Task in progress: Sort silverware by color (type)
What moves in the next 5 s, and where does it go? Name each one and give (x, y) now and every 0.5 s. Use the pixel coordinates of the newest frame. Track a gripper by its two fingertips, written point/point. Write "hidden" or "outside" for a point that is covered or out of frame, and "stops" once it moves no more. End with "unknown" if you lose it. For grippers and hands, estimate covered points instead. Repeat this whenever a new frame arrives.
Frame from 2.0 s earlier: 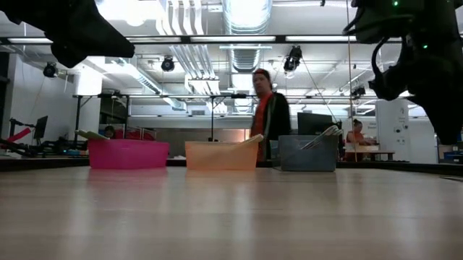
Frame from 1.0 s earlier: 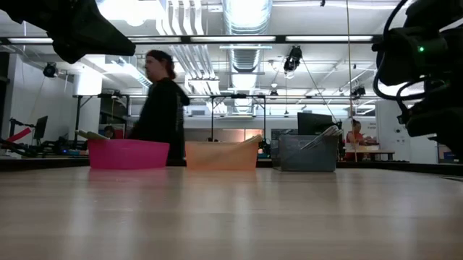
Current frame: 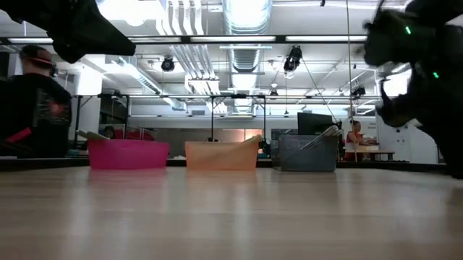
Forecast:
knife with cream-yellow handle: hidden hidden (246, 6) (229, 11) (215, 33) (224, 56) (243, 75) (260, 118) (265, 158) (262, 174) (260, 174)
robot's left gripper: (133, 50)/(133, 48) (135, 47)/(136, 45) (138, 43)/(138, 40) (139, 44)/(140, 42) (147, 46)/(148, 43) (160, 60)/(161, 56) (161, 56)/(162, 52) (161, 53)/(162, 49) (161, 53)/(162, 49) (163, 48)/(164, 44) (165, 43)/(166, 39)
robot's right gripper: (456, 187)/(457, 187) (324, 101)/(324, 103) outside outside (208, 21)/(208, 22) (213, 52)/(213, 52) (239, 80)/(239, 80) (251, 121)/(251, 122) (260, 169)/(260, 168) (257, 183)/(256, 182) (255, 182)/(255, 181)

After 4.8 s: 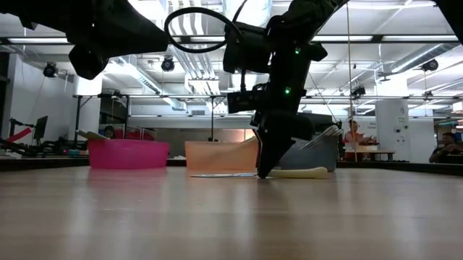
knife with cream-yellow handle: (260, 174) (260, 174) (260, 174) (260, 174) (260, 174) (260, 174) (257, 165) (252, 149) (230, 109) (206, 66) (196, 42)
robot's left gripper: (165, 43)/(166, 39) (165, 43)/(166, 39) (165, 43)/(166, 39) (165, 43)/(166, 39) (165, 43)/(166, 39) (165, 43)/(166, 39) (165, 43)/(166, 38) (165, 42)/(166, 38) (158, 24)/(160, 13) (150, 43)/(156, 34) (161, 8)/outside
robot's right gripper: (255, 182)/(255, 181) (255, 182)/(255, 182) (256, 183)/(255, 182) (256, 184)/(255, 181) (254, 166)/(253, 163) (266, 173)/(263, 170) (270, 186)/(268, 184) (264, 178)/(264, 178) (222, 107)/(222, 107) (198, 59)/(199, 59) (190, 46)/(191, 46)

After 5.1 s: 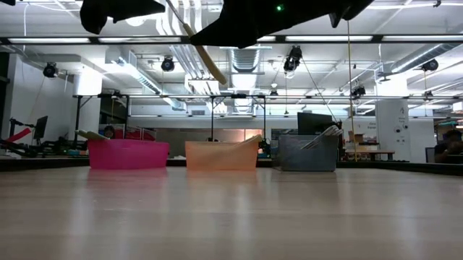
knife with cream-yellow handle: (194, 38) (195, 40) (166, 56) (162, 59) (146, 126) (106, 177) stops
robot's left gripper: (162, 7)/outside (166, 2)/outside (167, 3)/(167, 3) (167, 1)/(167, 1) outside outside (84, 58)/(84, 58) (98, 33)/(98, 33) outside outside outside
robot's right gripper: (190, 47)/(191, 46) (191, 49)/(192, 49) (189, 49)/(193, 49) (188, 50)/(194, 49) (194, 25)/(200, 29) (197, 41)/(204, 47) (181, 50)/(188, 57) (161, 67)/(169, 72) (144, 88)/(152, 93) (117, 143)/(127, 146) (146, 182)/(154, 181)

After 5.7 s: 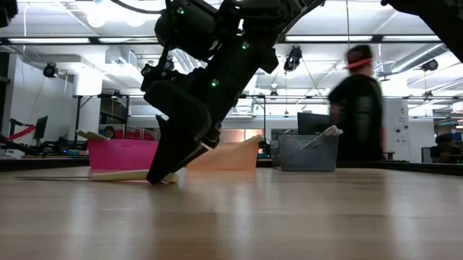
knife with cream-yellow handle: (100, 177) (113, 171) (198, 105) (209, 120) (219, 136) (230, 151) stops
robot's left gripper: outside outside outside outside (160, 5)/(160, 5) outside (135, 0)/(135, 0) (125, 20)/(125, 20) (104, 34)/(104, 34) (101, 41)/(101, 41) (102, 45)/(102, 45)
robot's right gripper: (152, 193)/(157, 191) (164, 171)/(167, 170) (226, 105)/(227, 104) (261, 115)/(261, 115) (258, 121)/(258, 121) (261, 140)/(261, 139) (260, 141)/(260, 139) (260, 128)/(261, 126) (238, 80)/(239, 81) (261, 48)/(261, 52) (293, 58)/(292, 62)

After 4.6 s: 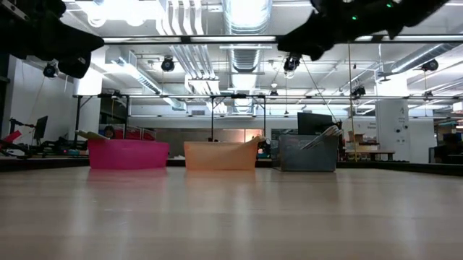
robot's left gripper: (102, 43)/(102, 43) (102, 46)/(102, 46) (106, 60)/(106, 60) (107, 60)/(107, 60) (113, 67)/(113, 67) (113, 68)/(113, 68) stops
robot's right gripper: (270, 48)/(270, 52) (296, 61)/(295, 65) (314, 76)/(313, 80) (322, 92)/(321, 94) (323, 108)/(323, 109) (331, 91)/(330, 92) (351, 99)/(348, 98) (349, 84)/(347, 84) stops

